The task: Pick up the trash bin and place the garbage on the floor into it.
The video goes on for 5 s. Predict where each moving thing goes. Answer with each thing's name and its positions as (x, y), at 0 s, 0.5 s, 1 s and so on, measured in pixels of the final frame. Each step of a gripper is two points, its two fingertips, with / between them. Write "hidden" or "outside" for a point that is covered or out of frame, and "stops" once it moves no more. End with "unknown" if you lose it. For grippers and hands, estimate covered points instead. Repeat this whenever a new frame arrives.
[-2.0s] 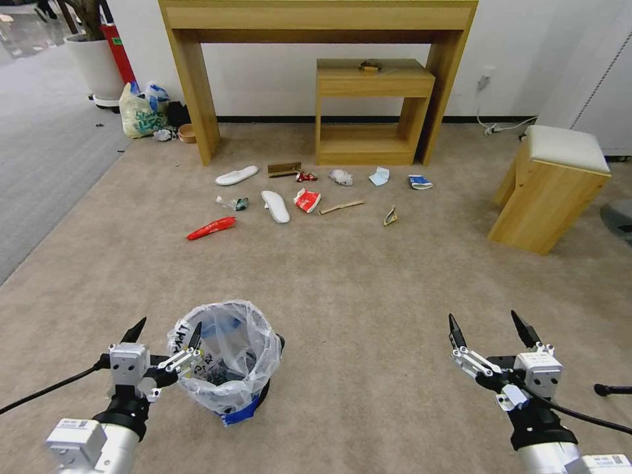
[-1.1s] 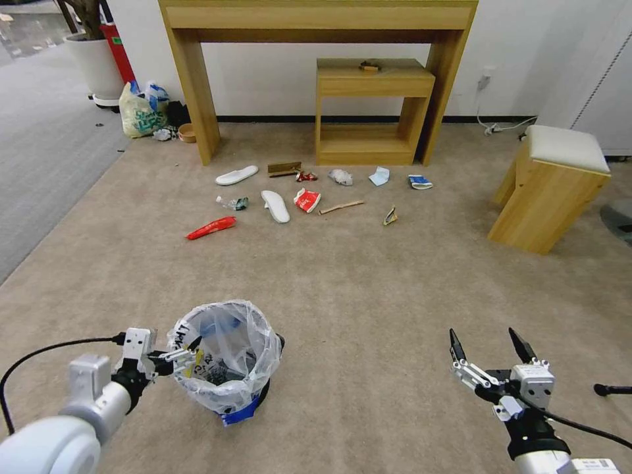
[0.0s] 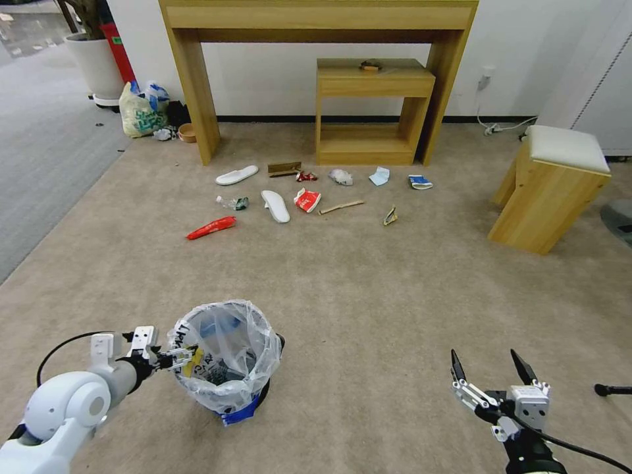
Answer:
trash bin with plastic liner: (226, 361) (225, 361) (225, 362) (226, 361) (232, 351) (235, 352) (232, 355) (229, 357) (228, 360) (230, 364) (232, 367)
long red wrapper: (211, 228) (211, 228) (211, 228) (211, 228) (211, 228) (212, 229) (213, 232) (214, 236) (218, 242) (239, 256) (267, 271)
clear plastic bottle with green label: (234, 203) (234, 203) (234, 203) (234, 203) (234, 203) (234, 204) (235, 207) (236, 209) (241, 214) (260, 226) (286, 238)
white slipper: (237, 176) (237, 176) (237, 176) (237, 176) (237, 176) (237, 176) (238, 178) (239, 180) (243, 184) (259, 193) (282, 202)
robot's left gripper: (160, 351)/(198, 350) (170, 351)/(201, 351) (179, 350)/(190, 349) (184, 343)/(184, 343) (187, 332)/(188, 332) (186, 347)/(186, 347) (166, 355)/(166, 355) (172, 352)/(172, 352) (178, 348)/(179, 347) (180, 350)/(180, 350) (183, 352)/(183, 352)
robot's right gripper: (514, 354)/(454, 353) (518, 356)/(458, 353) (516, 356)/(456, 352) (520, 354)/(459, 350) (536, 329)/(472, 323) (536, 297)/(471, 293) (539, 296)/(473, 293) stops

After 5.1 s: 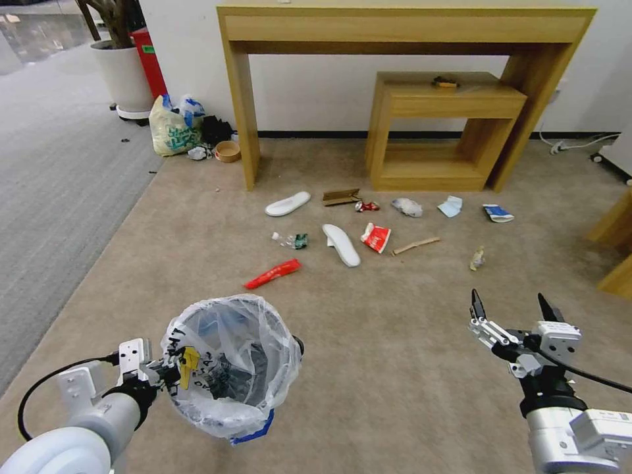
trash bin with plastic liner: (232, 367) (233, 367) (234, 368) (235, 369) (233, 371) (232, 378) (231, 389) (230, 398) stops
long red wrapper: (273, 275) (299, 298) (327, 327) (347, 360) (352, 373) stops
clear plastic bottle with green label: (291, 240) (316, 258) (340, 282) (359, 306) (365, 317) stops
white slipper: (287, 204) (308, 218) (327, 235) (343, 253) (347, 260) stops
robot's left gripper: (183, 352)/(184, 352) (185, 352)/(185, 352) (185, 352)/(186, 352) (186, 354)/(186, 354) (185, 353)/(185, 353) (182, 362)/(183, 362) (181, 370)/(181, 370) (179, 380)/(179, 380) stops
robot's right gripper: (542, 297)/(475, 292) (544, 296)/(477, 291) (541, 298)/(475, 292) (530, 307)/(468, 303) (506, 319)/(457, 311) (465, 325)/(426, 315) (415, 350)/(383, 334) (396, 361)/(368, 341) (373, 362)/(348, 340) (372, 377)/(348, 353) (366, 371)/(356, 360)

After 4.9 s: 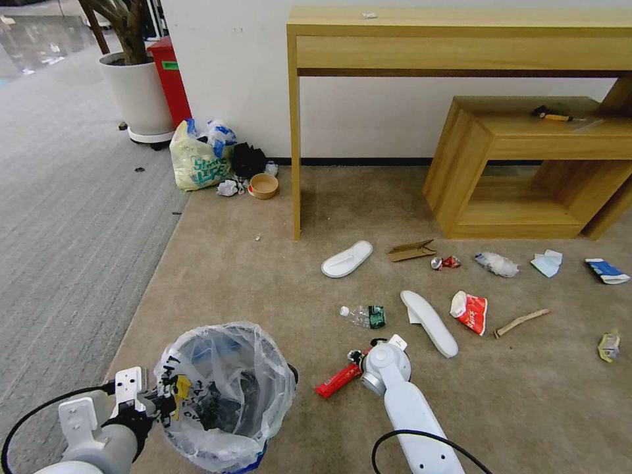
trash bin with plastic liner: (226, 397) (226, 396) (227, 395) (229, 396) (237, 385) (244, 381) stops
long red wrapper: (352, 372) (361, 366) (382, 317) (352, 245) (258, 250) (199, 285) (198, 321) (220, 344) (242, 367) stops
robot's left gripper: (175, 381)/(175, 381) (175, 379)/(175, 379) (177, 378)/(177, 378) (182, 375)/(182, 375) (193, 361)/(193, 361) (199, 356)/(199, 356) (201, 354)/(202, 354) (203, 354)/(203, 354) (202, 353)/(202, 353) (197, 354)/(197, 354) (197, 358)/(197, 358)
robot's right gripper: (367, 373)/(353, 359) (370, 363)/(369, 362) (386, 291)/(386, 291) (344, 216)/(343, 216) (239, 226)/(239, 226) (169, 289)/(169, 289) (192, 322)/(192, 322) (198, 327)/(196, 329) (216, 314)/(194, 341) (274, 271)/(243, 298) (372, 278)/(341, 292)

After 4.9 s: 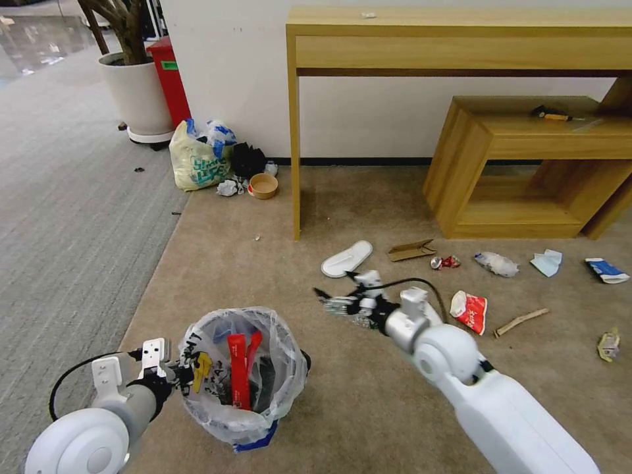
trash bin with plastic liner: (244, 377) (242, 379) (244, 378) (245, 381) (245, 384) (245, 387) (246, 388) (248, 394) stops
long red wrapper: (242, 368) (240, 370) (242, 370) (243, 373) (243, 375) (242, 377) (243, 379) (245, 384) stops
clear plastic bottle with green label: (364, 316) (364, 316) (366, 329) (369, 351) (373, 375) (375, 386) (375, 386) (375, 386) (372, 387) stops
white slipper: (347, 260) (347, 260) (348, 269) (349, 284) (351, 300) (353, 308) stops
robot's left gripper: (197, 357)/(197, 357) (196, 358)/(196, 358) (197, 357)/(197, 357) (198, 360)/(199, 360) (199, 362)/(199, 362) (197, 363)/(198, 363) (198, 364)/(198, 364) (200, 370)/(200, 370) stops
robot's right gripper: (357, 274)/(325, 290) (406, 302)/(372, 311) (405, 304)/(371, 311) (404, 308)/(371, 315) (403, 309)/(370, 317) (411, 336)/(381, 351) (422, 374)/(396, 393) (413, 377)/(385, 388) (392, 379)/(369, 385) (398, 385)/(374, 391) (388, 383)/(374, 386)

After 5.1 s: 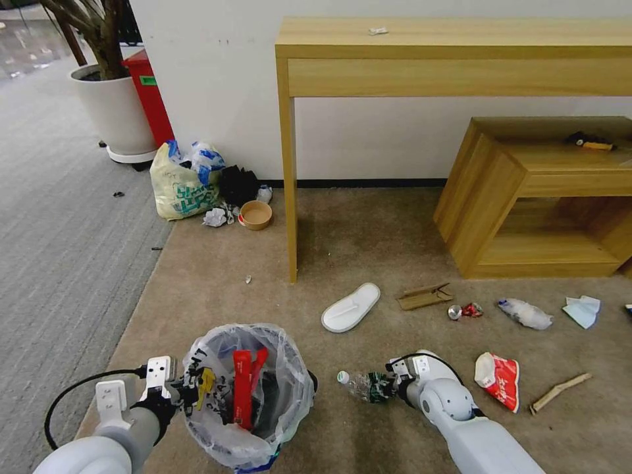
trash bin with plastic liner: (250, 397) (250, 395) (253, 388) (267, 374) (268, 370) (269, 366) (269, 363) (266, 368) (264, 373) stops
long red wrapper: (246, 387) (249, 382) (253, 376) (267, 365) (269, 361) (271, 357) (272, 355) (269, 358) (265, 362) stops
clear plastic bottle with green label: (366, 385) (370, 379) (370, 327) (332, 264) (315, 305) (299, 346) (286, 379) (283, 383) (281, 388) stops
robot's left gripper: (201, 372)/(202, 372) (201, 370)/(201, 370) (203, 364)/(203, 364) (222, 352)/(222, 352) (231, 336)/(232, 336) (231, 336)/(232, 336) (224, 341)/(225, 341) (217, 345)/(217, 345) (217, 350)/(217, 350) stops
robot's right gripper: (385, 383)/(375, 385) (386, 373)/(385, 373) (393, 316)/(391, 317) (366, 248)/(364, 248) (300, 301)/(298, 302) (305, 303)/(288, 316) (352, 262)/(318, 278) (375, 276)/(345, 283) (368, 299)/(339, 297) (371, 310)/(343, 306) (367, 311)/(343, 306)

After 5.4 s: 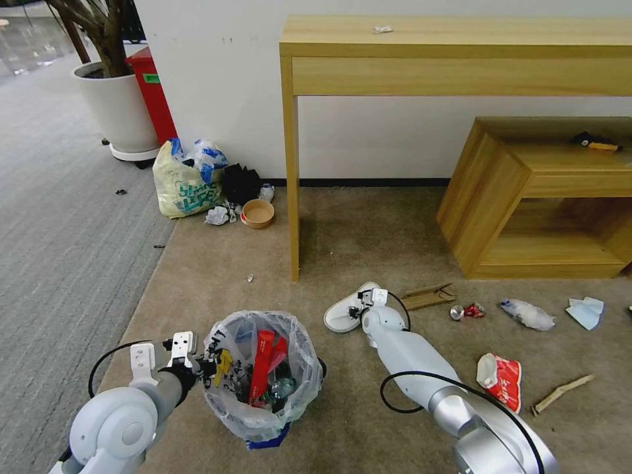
robot's right gripper: (365, 311)/(353, 309) (367, 310)/(366, 310) (372, 298)/(372, 298) (356, 309)/(346, 306) (368, 315)/(344, 306) (371, 318)/(348, 305) (368, 314)/(360, 310) (368, 310)/(367, 310) (371, 300)/(371, 300) (357, 311)/(347, 306) (371, 313)/(346, 300)

